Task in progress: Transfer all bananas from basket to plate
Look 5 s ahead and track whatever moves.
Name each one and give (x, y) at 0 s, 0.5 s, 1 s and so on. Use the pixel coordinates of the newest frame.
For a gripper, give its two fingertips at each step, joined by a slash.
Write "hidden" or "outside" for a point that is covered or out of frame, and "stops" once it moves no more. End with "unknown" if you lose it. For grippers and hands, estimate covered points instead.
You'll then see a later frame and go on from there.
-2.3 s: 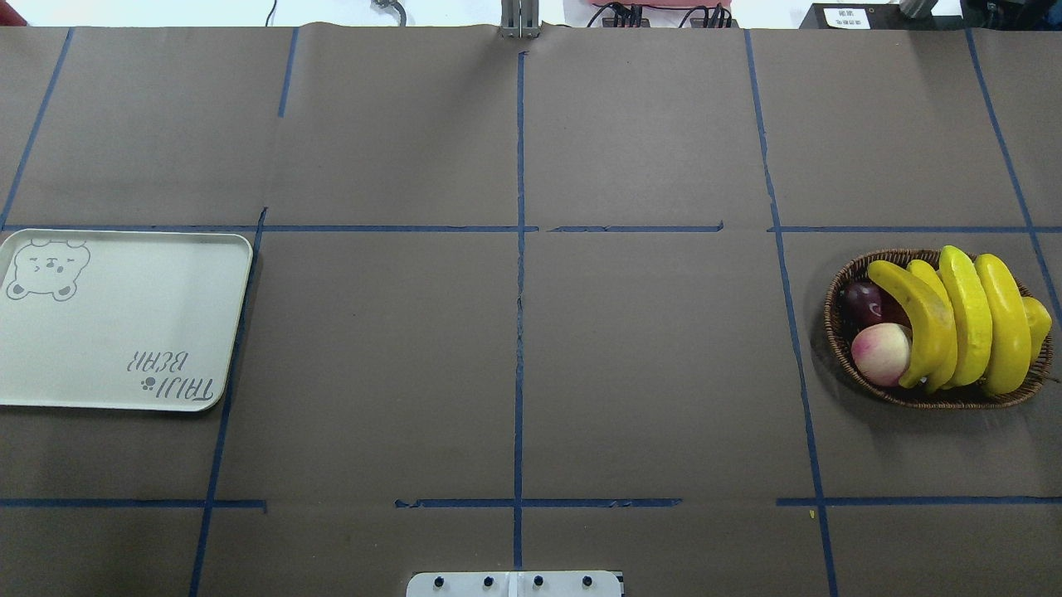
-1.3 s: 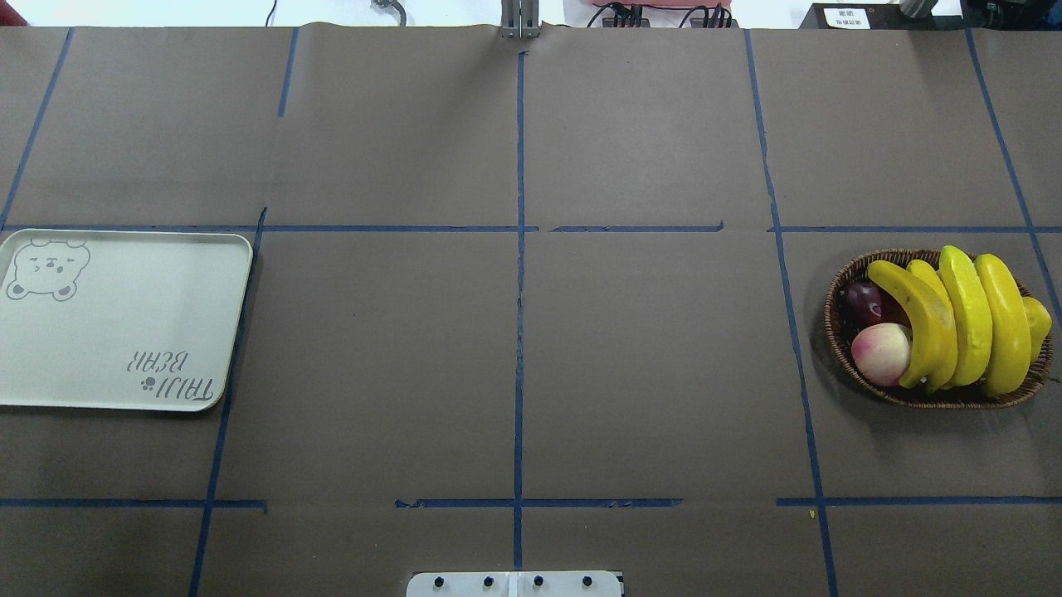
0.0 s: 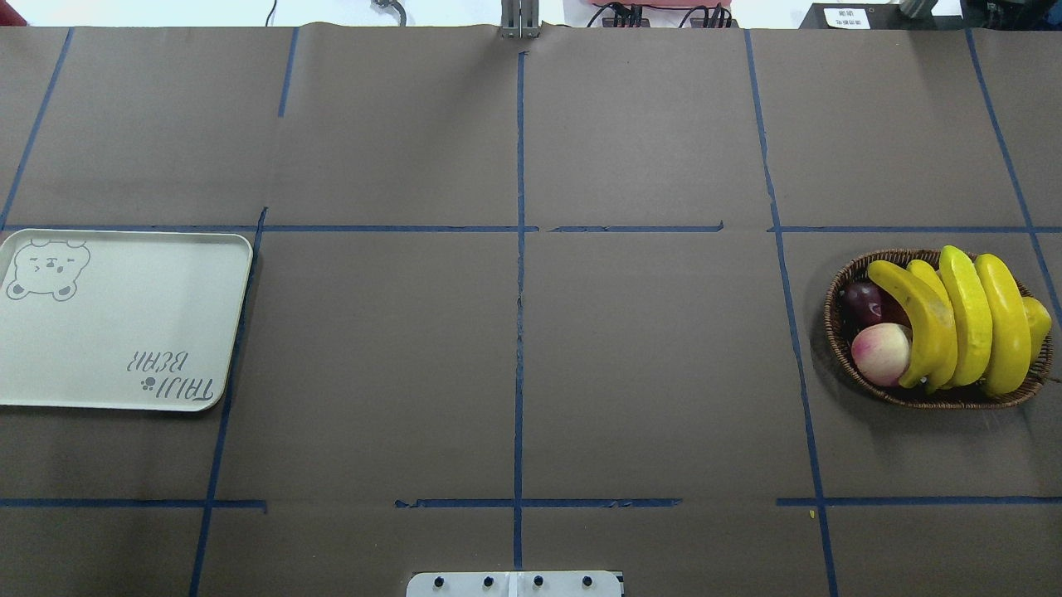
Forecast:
yellow banana: (919, 318) (919, 318) (919, 318) (919, 318) (919, 318) (919, 318) (918, 317) (919, 302) (833, 285) (698, 270) (567, 260)
robot's left gripper: outside outside outside outside outside outside outside outside outside outside/(60, 189) (161, 197)/(210, 164)
robot's right gripper: outside outside outside (984, 274)/(1042, 284) (914, 318)/(974, 323) (901, 333)/(959, 337) (904, 335)/(948, 338) (913, 329)/(937, 330) (889, 284)/(912, 287) (719, 246)/(742, 255) (550, 284)/(575, 294)

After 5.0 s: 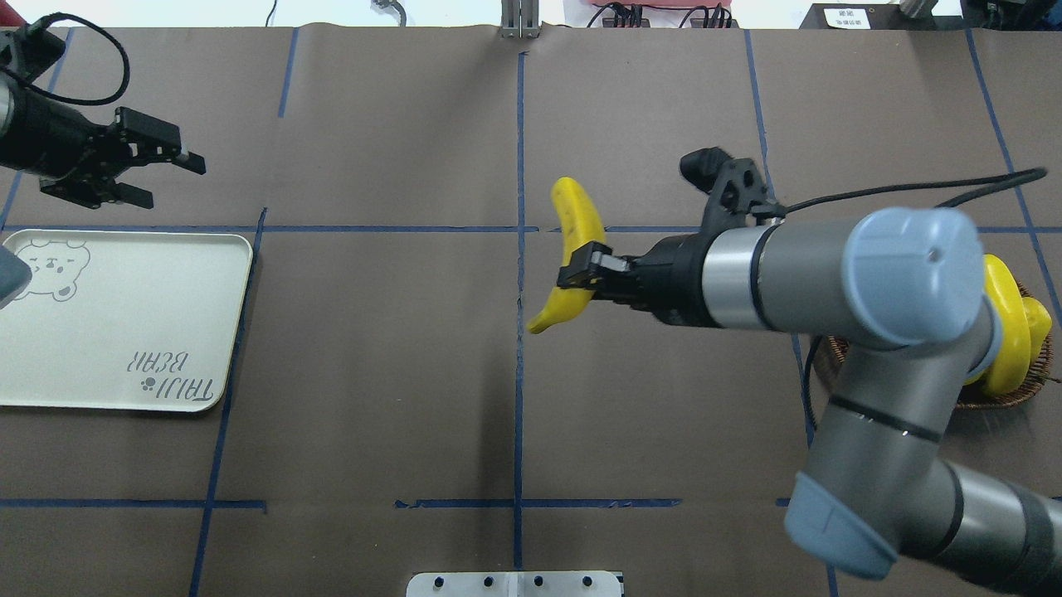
yellow banana: (576, 255) (512, 294) (494, 308) (488, 307) (488, 306) (489, 305) (475, 290) (352, 260) (183, 265) (39, 288) (37, 302)
robot's left gripper: (149, 199)/(199, 168) (279, 184)/(318, 127) (407, 216)/(450, 161) (467, 263)/(513, 212) (484, 288)/(530, 242) (501, 277)/(517, 260) (489, 265)/(505, 248) (384, 233)/(400, 218) (185, 230)/(203, 221) (47, 269)/(68, 265) (30, 278)/(54, 274)
robot's right gripper: (564, 277)/(589, 287) (487, 332)/(513, 340) (475, 338)/(502, 346) (468, 337)/(495, 346) (468, 337)/(495, 345) (467, 335)/(495, 343) (451, 327)/(515, 347) (477, 313)/(541, 334) (549, 268)/(615, 288) (617, 244)/(685, 253) (673, 226)/(740, 229)

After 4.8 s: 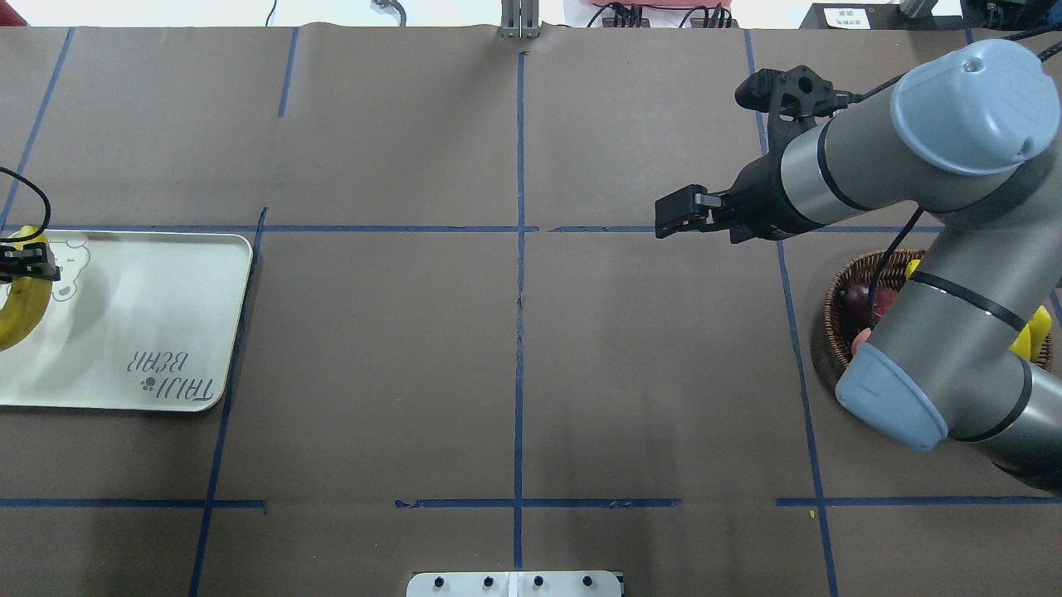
yellow banana: (22, 297) (56, 308) stops
robot's left gripper: (31, 278)/(53, 274) (19, 278)/(63, 271) (9, 274)/(71, 262) (11, 266)/(71, 252) (16, 261)/(75, 244) (20, 258)/(79, 241) stops
robot's right gripper: (658, 230)/(726, 235) (701, 219)/(768, 219) (833, 215)/(897, 207) (958, 267)/(1020, 256) (999, 313)/outside (991, 339)/(1053, 331) (987, 348)/(1046, 340) (993, 352)/(1042, 345) (998, 353)/(1042, 347) (1005, 352)/(1029, 349) (1036, 344)/(1060, 340)

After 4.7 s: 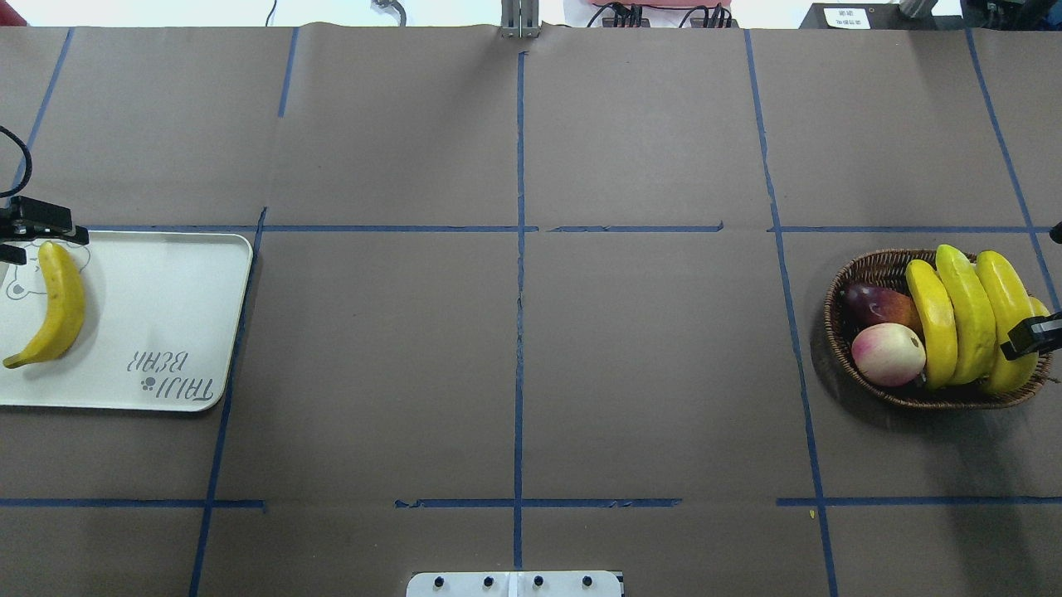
yellow banana: (1011, 322) hidden hidden (846, 207) (634, 236) (541, 273) (515, 290) (513, 289) (513, 292) (514, 297) (359, 293)
robot's left gripper: (25, 256)/(83, 238) (25, 255)/(84, 237) (37, 249)/(94, 229) (147, 200)/(197, 165) (281, 217)/(326, 180) (402, 226)/(448, 184) (464, 258)/(514, 217) (497, 280)/(546, 243) (520, 274)/(543, 257) (518, 269)/(538, 254) (424, 232)/(442, 217)
robot's right gripper: (1006, 351)/(1031, 348) outside outside (826, 215)/(850, 220) (610, 275)/(637, 275) (509, 326)/(537, 324) (496, 336)/(524, 334) (494, 336)/(522, 334) (493, 336)/(521, 334) (478, 334)/(543, 332) (514, 314)/(585, 316)

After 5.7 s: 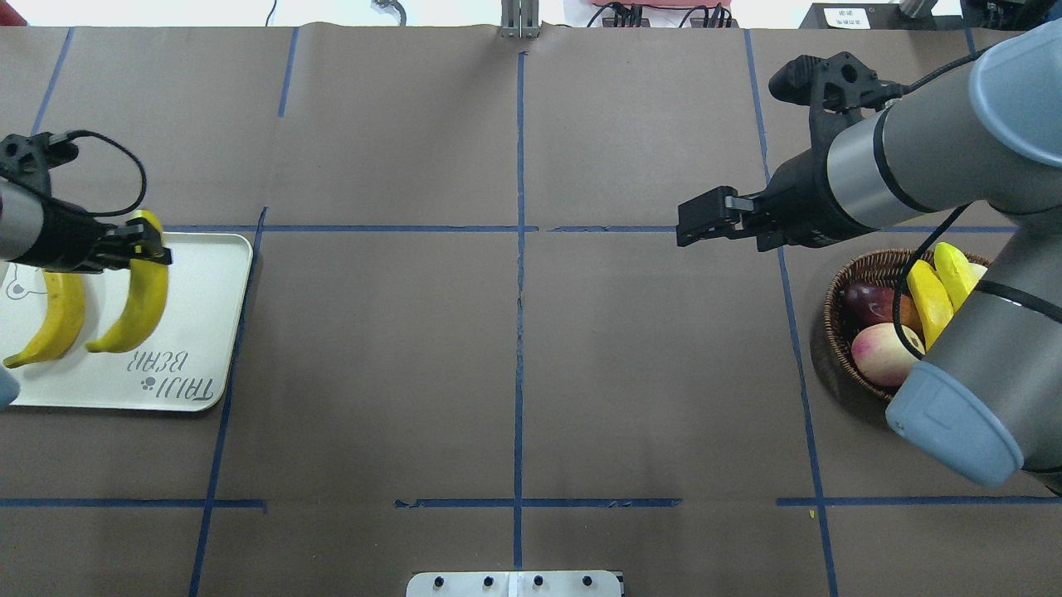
yellow banana: (141, 289) (70, 315) (101, 312) stops
yellow banana: (967, 312) (967, 312) (967, 312) (967, 312) (967, 312) (967, 312) (967, 312) (968, 312) (969, 312) (985, 300) (933, 270)
robot's left gripper: (156, 262)/(177, 255) (56, 288)/(83, 283) (25, 283)/(86, 272) (41, 281)/(108, 268) (54, 275)/(121, 261) (62, 270)/(128, 256) (67, 267)/(132, 252) (68, 266)/(134, 251) (71, 265)/(136, 249) stops
robot's right gripper: (679, 239)/(752, 243) (749, 235)/(822, 232) (781, 228)/(854, 224) (891, 259)/(961, 248) (966, 310)/(1033, 304) (990, 319)/(1055, 324) (972, 308)/(1027, 322) (956, 328)/(1011, 340) (961, 337)/(990, 343) (971, 329)/(991, 333) (1039, 308)/(1056, 312)

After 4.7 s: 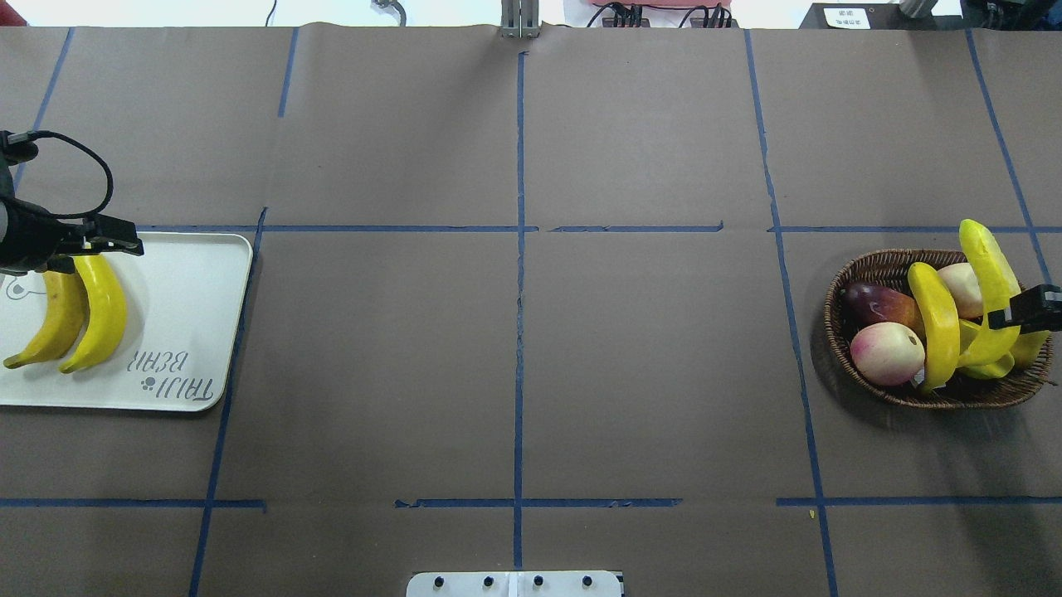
yellow banana: (992, 295) (902, 256) (813, 217) (695, 214) (549, 252) (537, 263) (536, 265) (536, 265) (530, 263) (425, 243) (269, 245)
robot's left gripper: (73, 264)/(138, 248) (79, 262)/(143, 245) (139, 241)/(198, 218) (275, 225)/(326, 189) (410, 239)/(458, 193) (484, 235)/(535, 187) (508, 244)/(558, 200) (532, 236)/(551, 221) (529, 234)/(547, 219) (424, 208)/(442, 195) (260, 219)/(282, 212)
robot's right gripper: (992, 320)/(1011, 324) (1048, 302)/outside (904, 226)/(920, 230) (645, 248)/(666, 252) (543, 288)/(565, 290) (530, 300)/(553, 301) (529, 301)/(552, 303) (530, 300)/(552, 302) (520, 293)/(572, 298) (561, 249)/(622, 261) (677, 190)/(732, 208)

